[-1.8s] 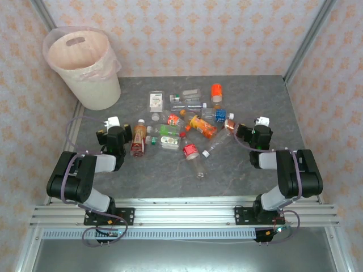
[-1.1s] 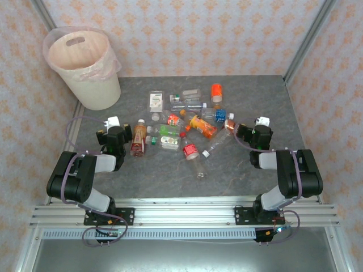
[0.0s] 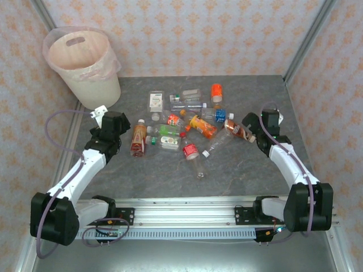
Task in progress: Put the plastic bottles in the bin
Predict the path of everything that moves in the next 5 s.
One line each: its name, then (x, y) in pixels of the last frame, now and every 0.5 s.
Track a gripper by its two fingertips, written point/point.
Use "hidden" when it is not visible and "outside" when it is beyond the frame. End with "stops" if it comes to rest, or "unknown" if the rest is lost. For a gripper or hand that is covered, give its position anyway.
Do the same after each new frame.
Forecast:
cream bin with plastic liner: (84, 67) (84, 67) (84, 67) (84, 67) (84, 67) (84, 67) (84, 67) (84, 67) (84, 68) (87, 69) (92, 74)
amber tea bottle: (139, 139) (139, 139) (138, 139) (137, 139) (136, 139) (120, 103) (102, 68) (75, 39) (78, 44) (84, 53) (92, 58)
robot's left gripper: (99, 127)/(119, 117) (120, 141)/(137, 128) (126, 137)/(146, 134) (127, 140)/(144, 138) (130, 140)/(142, 139) (120, 125)/(133, 122) (92, 71)/(104, 63) (71, 42)/(81, 31) (75, 53)/(84, 44) (81, 62)/(90, 54) (89, 62)/(98, 53)
robot's right gripper: (250, 119)/(265, 132) (215, 141)/(232, 148) (215, 148)/(234, 150) (217, 147)/(237, 148) (218, 144)/(238, 146) (219, 142)/(238, 144) (219, 139)/(239, 140) (220, 132)/(240, 134) (222, 132)/(242, 134) (219, 134)/(240, 136) (217, 134)/(237, 136)

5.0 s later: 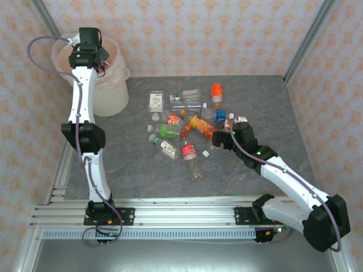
amber tea bottle: (92, 58) (100, 58) (103, 60) hidden hidden hidden hidden hidden hidden hidden hidden
clear unlabelled bottle with white cap: (218, 142) (218, 142) (218, 142) (218, 142) (218, 142) (218, 142) (218, 143) (218, 143) (221, 138) (215, 122) (211, 115)
robot's left gripper: (89, 62)/(98, 53) (99, 60)/(107, 52) (102, 63)/(111, 54) (97, 61)/(108, 48) (95, 50)/(106, 35) (110, 59)/(124, 44) (115, 79)/(131, 66) (140, 86)/(157, 77) (179, 100)/(197, 100) (206, 110)/(219, 118) (213, 115)/(219, 121)
robot's right gripper: (217, 134)/(237, 136) (217, 134)/(237, 136) (218, 134)/(238, 135) (220, 133)/(240, 136) (237, 132)/(256, 139) (226, 130)/(243, 140) (219, 129)/(230, 142) (222, 135)/(229, 144) (226, 125)/(233, 132) (217, 104)/(223, 109) (215, 95)/(219, 99)

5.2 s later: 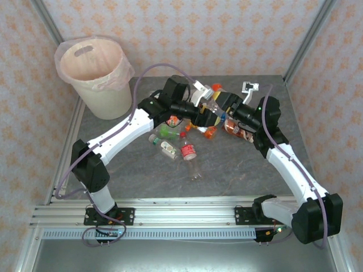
clear unlabelled bottle with white cap: (211, 113) (196, 84) (154, 73) (111, 62) (76, 54) (70, 59) (70, 63) (73, 65) hidden hidden hidden
robot's left gripper: (213, 114)/(219, 119) (192, 88)/(203, 91) (135, 64)/(149, 60) (95, 62)/(107, 56) (77, 65)/(87, 58) (71, 70)/(80, 62) (69, 74)/(81, 62) (76, 72)/(91, 56) (100, 54)/(117, 38) (143, 77)/(160, 69) (150, 94)/(167, 87)
robot's right gripper: (214, 94)/(219, 99) (227, 91)/(237, 98) (241, 108)/(256, 122) (242, 118)/(256, 132) (241, 118)/(254, 132) (240, 121)/(254, 135) (240, 122)/(254, 136) (241, 124)/(254, 139) (242, 125)/(255, 140) (234, 130)/(251, 136) (222, 127)/(237, 120)

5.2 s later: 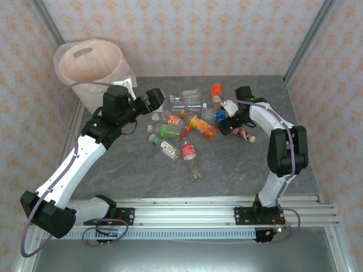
brown coffee bottle: (238, 131) (238, 132) (239, 132) (236, 113) (227, 98) (217, 99) (211, 100) (207, 98) (189, 86) (171, 74) (144, 61)
robot's left gripper: (144, 100)/(161, 93) (141, 108)/(158, 100) (144, 108)/(161, 101) (157, 102)/(174, 96) (185, 98)/(201, 99) (198, 97)/(213, 108) (202, 107)/(212, 117) (204, 111)/(208, 114) (199, 105)/(203, 108) (180, 93)/(186, 93) (145, 73)/(153, 71)
robot's right gripper: (223, 130)/(236, 121) (224, 136)/(233, 126) (227, 136)/(234, 127) (225, 110)/(234, 105) (224, 92)/(231, 96) (213, 92)/(216, 97) (208, 90)/(211, 95) (207, 90)/(211, 96) (208, 86)/(216, 95) (223, 92)/(236, 103) (233, 100)/(252, 105)

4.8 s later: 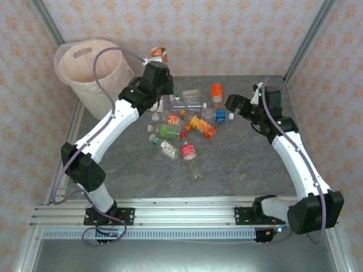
brown coffee bottle: (161, 67) (119, 51) (78, 35) hidden hidden hidden hidden hidden hidden hidden hidden
robot's left gripper: (160, 81)/(168, 80) (114, 65)/(121, 62) (81, 51)/(88, 47) (100, 67)/(107, 67) (100, 66)/(113, 65) (94, 65)/(114, 58) (118, 65)/(139, 53) (151, 112)/(171, 100) (152, 139)/(169, 126) (158, 148)/(172, 136) (161, 151)/(174, 141)
robot's right gripper: (229, 101)/(247, 108) (234, 103)/(254, 106) (234, 104)/(255, 107) (232, 105)/(253, 107) (230, 103)/(250, 106) (231, 100)/(250, 106) (234, 102)/(252, 110) (231, 121)/(249, 128) (229, 122)/(248, 128) (228, 122)/(246, 128) (226, 122)/(244, 127)

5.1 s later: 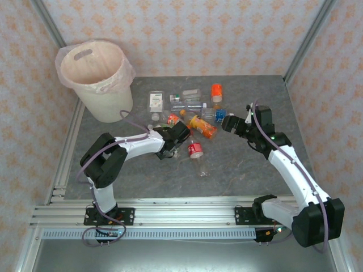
white-label bottle with green cap: (166, 148) (167, 147) (164, 138) (137, 101) (109, 79) (90, 73) (75, 67) hidden hidden hidden hidden
robot's left gripper: (162, 151)/(173, 142) (164, 148)/(173, 142) (159, 132)/(169, 125) (135, 96)/(146, 89) (93, 72)/(103, 62) (74, 64)/(83, 54) (72, 74)/(82, 65) (72, 79)/(85, 66) (77, 72)/(92, 55) (115, 63)/(133, 49) (162, 98)/(181, 86)
robot's right gripper: (226, 122)/(244, 127) (224, 123)/(241, 129) (218, 125)/(235, 133) (205, 133)/(222, 139) (205, 134)/(223, 140) (205, 135)/(223, 141) (205, 135)/(222, 141) (205, 136)/(222, 142) (205, 136)/(222, 142) (206, 137)/(224, 140) (208, 136)/(226, 140)

